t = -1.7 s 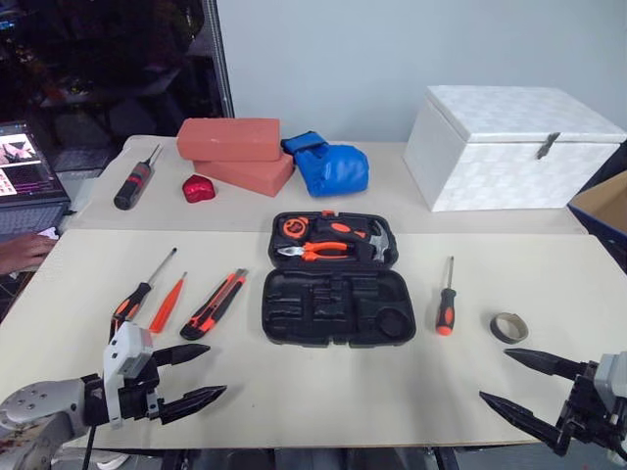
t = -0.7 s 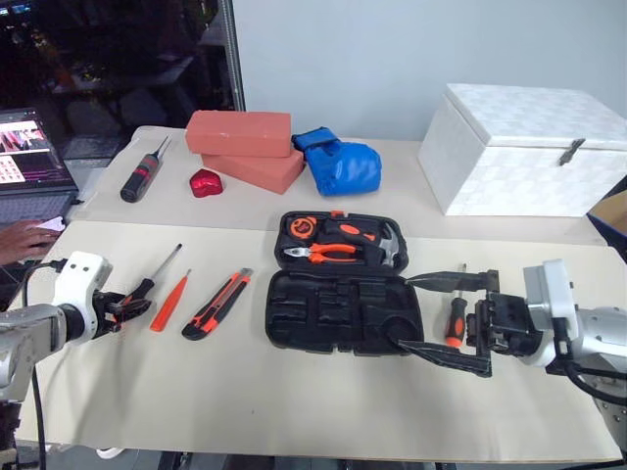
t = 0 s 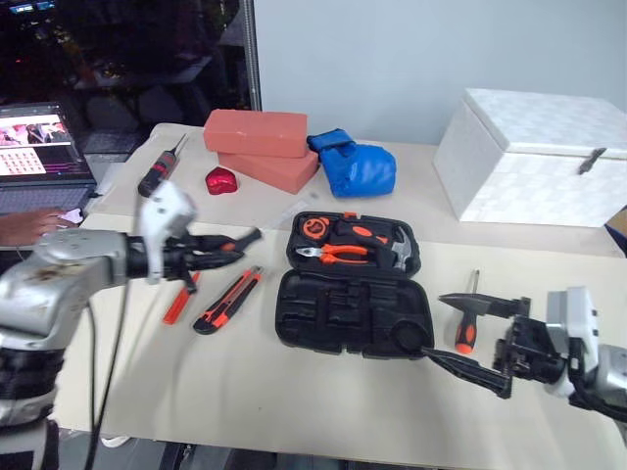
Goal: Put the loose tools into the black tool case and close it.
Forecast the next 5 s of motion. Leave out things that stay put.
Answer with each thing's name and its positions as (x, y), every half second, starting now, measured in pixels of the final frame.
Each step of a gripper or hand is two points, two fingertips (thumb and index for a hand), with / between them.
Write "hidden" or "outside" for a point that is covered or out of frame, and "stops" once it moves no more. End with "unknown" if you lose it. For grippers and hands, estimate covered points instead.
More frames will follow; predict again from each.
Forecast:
black and orange screwdriver: (251, 235) (295, 261) (323, 277) (325, 277) (325, 277) (326, 278) (325, 278) (321, 277) stops
black and orange screwdriver: (469, 318) (466, 315) (464, 312) (462, 310) (462, 310) (463, 311) (463, 298) (428, 281) (375, 289) (369, 295) (364, 295)
black tool case: (355, 286) (352, 283) (349, 281) (346, 279) (346, 279) (347, 280) (346, 280) (343, 279) (345, 281) (343, 282) (340, 282)
black smartphone: (61, 220) (57, 225) (54, 227) (54, 228) (53, 237) (29, 264) (10, 277) hidden (3, 255) hidden hidden
left gripper: (235, 239)/(245, 255) (277, 263)/(279, 273) (303, 273)/(301, 283) (313, 267)/(308, 281) (332, 269)/(329, 290) (346, 272)/(352, 320) (332, 276)/(341, 327) (291, 293)/(301, 343) (254, 304)/(261, 353) (253, 299)/(261, 348) (253, 298)/(261, 346)
right gripper: (438, 298)/(420, 350) (485, 299)/(463, 348) (511, 299)/(486, 348) (518, 300)/(487, 340) (532, 305)/(488, 322) (493, 310)/(463, 315) (461, 297)/(450, 304) (433, 279)/(426, 289) (379, 285)/(376, 293) (380, 289)/(379, 301) (380, 285)/(378, 305)
hand on the left: (65, 211)/(76, 225) (55, 225)/(65, 238) (47, 229)/(57, 241) (49, 225)/(62, 235) (59, 231)/(71, 239) (40, 259)/(50, 265) (20, 284)/(30, 289) outside (3, 261)/(7, 270) outside outside

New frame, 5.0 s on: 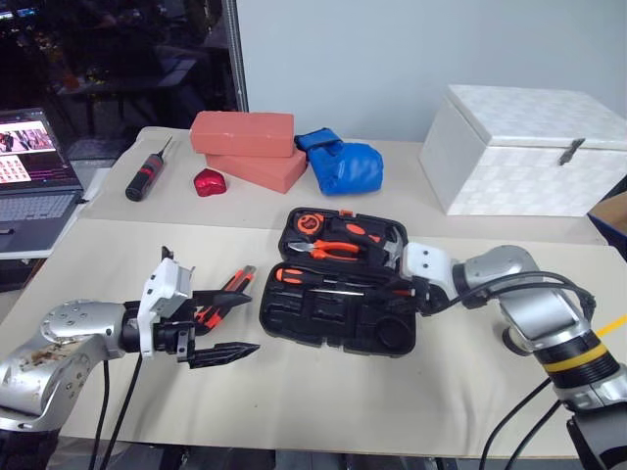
orange voltage tester pen: (174, 299) (175, 299) (175, 299) (176, 300) (180, 298) (186, 297) (227, 298) (277, 300) (318, 302) stops
left gripper: (253, 298)/(261, 346) (252, 301)/(260, 348) (251, 304)/(259, 351) (237, 301)/(249, 343) (174, 286)/(204, 304) (177, 295)/(190, 302) (219, 297)/(225, 303) (268, 297)/(269, 304) (309, 297)/(306, 305) (313, 297)/(310, 305) (317, 298)/(315, 305)
right gripper: (380, 285)/(378, 305) (382, 283)/(379, 307) (384, 281)/(380, 309) (364, 299)/(362, 305) (374, 289)/(366, 311) (386, 277)/(371, 323) (409, 282)/(393, 335) (435, 291)/(418, 347) (456, 299)/(439, 357) stops

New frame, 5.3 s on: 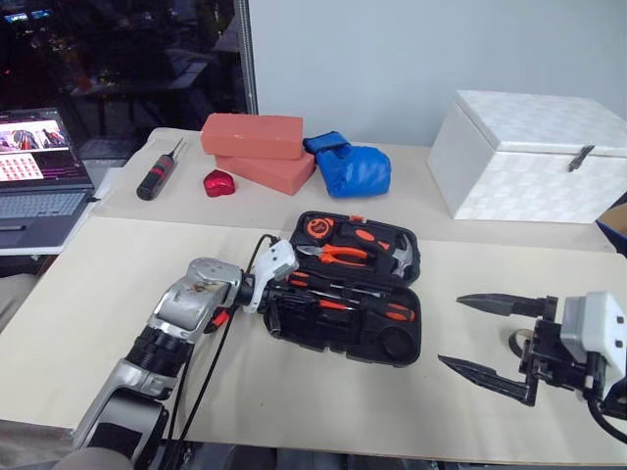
orange and black utility knife: (228, 301) (229, 300) (231, 300) (230, 300) (231, 299) (232, 299) (240, 288) (325, 313) (327, 323) (326, 331) (328, 332)
left gripper: (319, 299)/(317, 305) (317, 295)/(315, 300) (316, 294)/(314, 299) (305, 290)/(306, 296) (263, 289)/(278, 300) (221, 289)/(251, 304) (232, 285)/(249, 299) (312, 309)/(310, 325) (316, 319)/(312, 334) (316, 326)/(311, 342) (324, 311)/(321, 316)
right gripper: (457, 299)/(437, 356) (457, 300)/(438, 357) (458, 301)/(439, 357) (457, 302)/(438, 358) (452, 297)/(434, 354) (447, 292)/(429, 350) (444, 294)/(427, 351) (458, 301)/(438, 359) (462, 305)/(442, 363) stops

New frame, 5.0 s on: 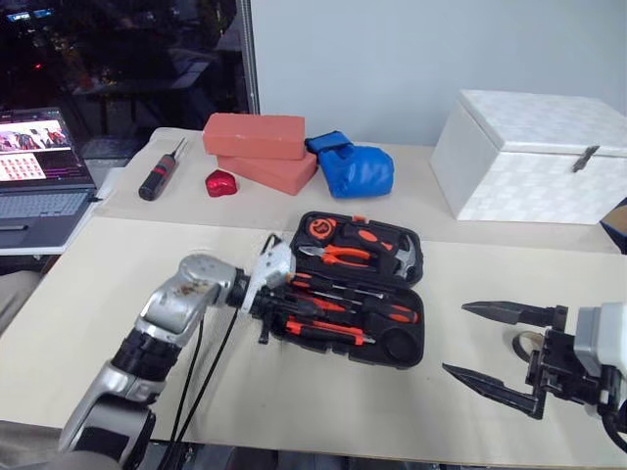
black and orange screwdriver: (369, 306) (367, 305) (367, 308) (371, 308) (372, 308) (373, 309) (371, 309) (372, 308) (373, 312) (376, 306) (380, 297)
orange voltage tester pen: (315, 303) (313, 301) (313, 305) (317, 305) (318, 305) (319, 305) (318, 305) (318, 304) (318, 307) (322, 306) (328, 305)
orange and black utility knife: (328, 332) (326, 330) (326, 336) (330, 336) (331, 334) (332, 334) (330, 333) (330, 332) (330, 336) (337, 334) (348, 330)
roll of black tape: (532, 347) (527, 345) (530, 346) (534, 350) (459, 342) (411, 343) (403, 346) (401, 347) (404, 352) (410, 345) (419, 330)
black tool case: (351, 290) (349, 290) (349, 292) (353, 292) (353, 292) (354, 292) (353, 292) (354, 291) (354, 292) (358, 285) (364, 271)
left gripper: (324, 311)/(321, 316) (325, 328)/(323, 333) (337, 280)/(345, 326) (343, 284)/(341, 335) (315, 294)/(316, 348) (296, 299)/(300, 353) (289, 291)/(298, 338) (281, 249)/(295, 271) (300, 228)/(303, 238) (300, 224)/(301, 230) (293, 224)/(294, 229)
right gripper: (461, 306)/(442, 364) (480, 315)/(455, 363) (548, 334)/(505, 356) (534, 331)/(511, 354) (459, 331)/(444, 351) (412, 341)/(400, 358) (411, 329)/(397, 344) (426, 270)/(406, 282) (420, 252)/(415, 259) (425, 238)/(423, 245) (435, 223)/(432, 229)

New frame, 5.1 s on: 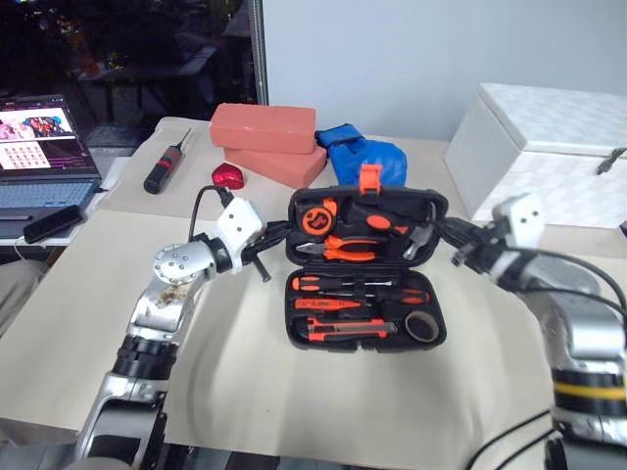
black tool case: (365, 268) (351, 305) (353, 305) (345, 304) (331, 277) (327, 277) stops
black smartphone: (53, 223) (43, 240) (39, 239) (35, 248) (37, 237) (39, 243) (37, 244) stops
left gripper: (292, 224)/(293, 229) (201, 321)/(201, 349) (313, 285)/(313, 290) (309, 297)/(309, 302) (310, 283)/(309, 288) (302, 289)/(300, 294) stops
right gripper: (437, 219)/(434, 226) (513, 315)/(498, 332) (411, 363)/(410, 368) (404, 335)/(402, 340) (392, 281)/(391, 285) (384, 313)/(382, 316) (370, 313)/(368, 317) (375, 318)/(373, 322) (364, 298)/(363, 302) (351, 309)/(350, 313) (348, 300)/(347, 304)

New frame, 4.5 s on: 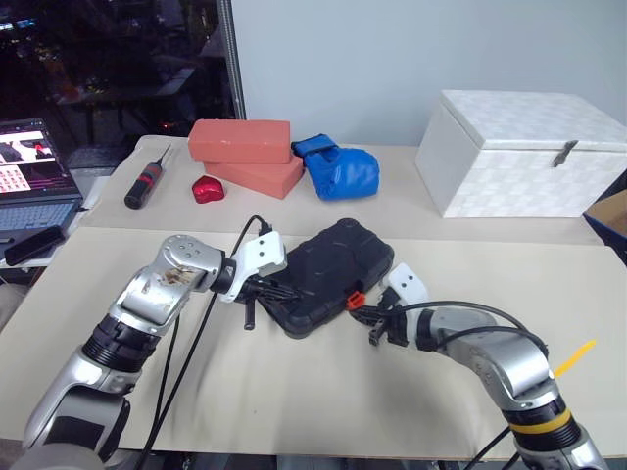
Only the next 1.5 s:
right gripper: (351, 309)/(350, 313) (348, 300)/(347, 304) (345, 291)/(344, 295) (346, 280)/(345, 284)

